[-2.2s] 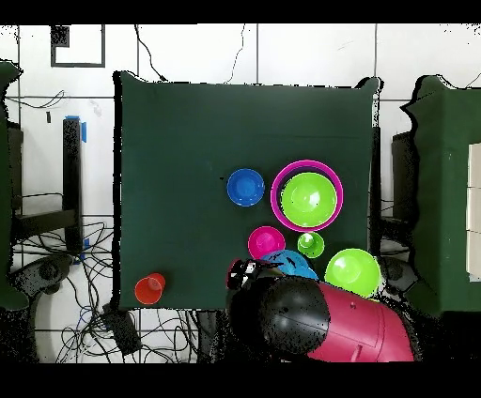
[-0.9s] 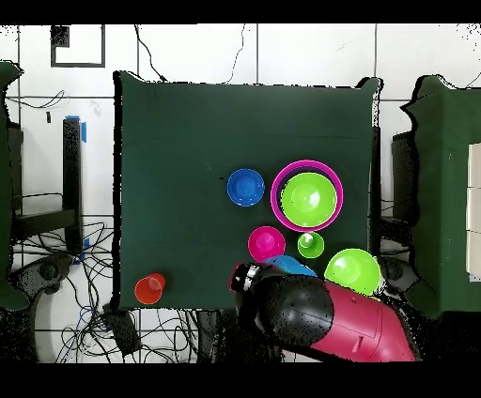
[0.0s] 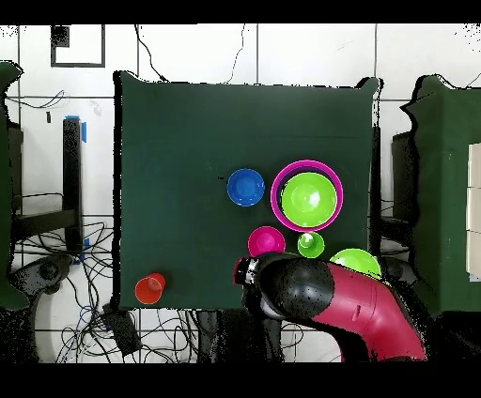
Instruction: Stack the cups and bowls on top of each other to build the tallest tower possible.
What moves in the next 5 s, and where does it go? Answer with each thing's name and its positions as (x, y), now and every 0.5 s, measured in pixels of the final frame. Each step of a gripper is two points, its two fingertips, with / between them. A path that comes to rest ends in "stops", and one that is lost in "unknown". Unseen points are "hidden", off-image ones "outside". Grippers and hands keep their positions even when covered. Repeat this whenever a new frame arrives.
gripper: (260, 272)/(260, 272) (268, 282)/(268, 282) (252, 284)/(252, 284) (243, 282)/(243, 282) (247, 269)/(247, 269) (257, 256)/(257, 256) (272, 244)/(272, 244) (285, 234)/(285, 234) (291, 216)/(291, 216) (291, 202)/(291, 202) (293, 196)/(293, 196)

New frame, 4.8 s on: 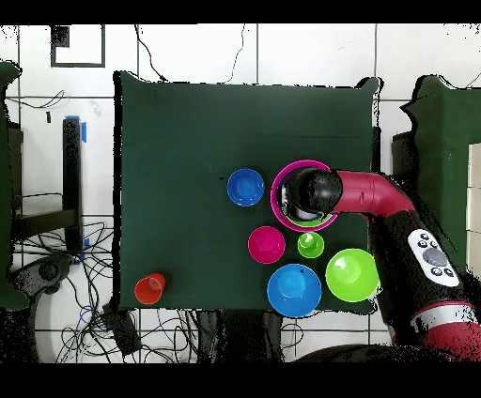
gripper: (292, 197)/(292, 197) (295, 191)/(295, 191) (291, 188)/(305, 188) (299, 182)/(313, 182) (302, 188)/(318, 187) (281, 205)/(297, 204) (261, 220)/(278, 217) (255, 237)/(272, 234) (265, 250)/(282, 248) (276, 255)/(292, 253) (281, 257)/(298, 256)

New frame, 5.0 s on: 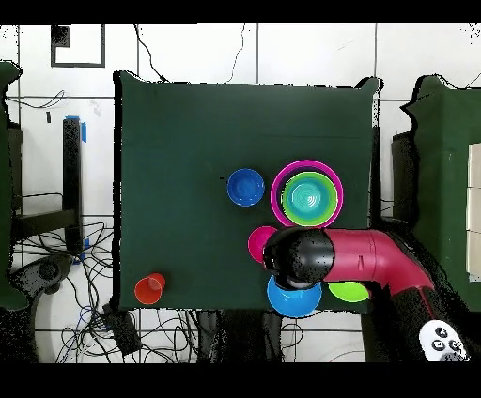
gripper: (280, 256)/(297, 255) (281, 260)/(298, 259) (283, 266)/(299, 265) (277, 269)/(293, 267) (269, 270)/(284, 268) (262, 273)/(277, 271) (258, 275)/(273, 272) (254, 277)/(269, 274) (235, 276)/(251, 274) (221, 266)/(236, 264) (206, 261)/(221, 262)

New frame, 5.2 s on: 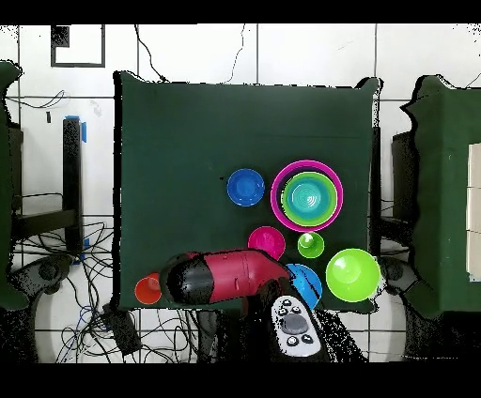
red cup: (150, 288) hidden hidden hidden hidden hidden hidden (150, 287) (152, 281) (154, 273) (151, 280)
gripper: (194, 263)/(209, 264) (177, 270)/(193, 272) (166, 273)/(181, 275) (161, 271)/(176, 273) (160, 275)/(175, 277) (160, 279)/(175, 281) (161, 283)/(175, 285) (159, 282)/(173, 284) (160, 278)/(174, 280) (167, 279)/(167, 279) (166, 283)/(166, 283)

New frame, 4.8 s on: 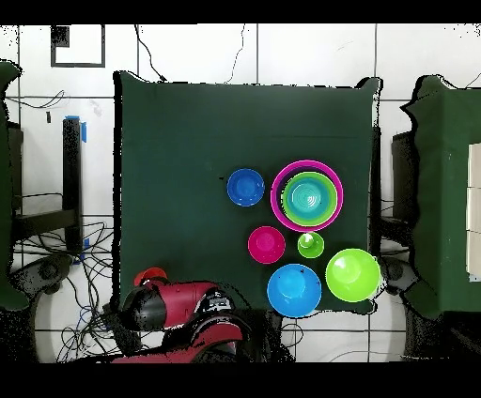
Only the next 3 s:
red cup: (150, 281) (151, 279) (154, 269) (170, 271) (183, 270) (198, 265) (215, 255)
gripper: (166, 283)/(166, 283) (166, 280)/(166, 280) (166, 274)/(166, 274) (164, 272)/(164, 272) (160, 271)/(169, 272) (162, 266)/(177, 270) (173, 262)/(187, 266)

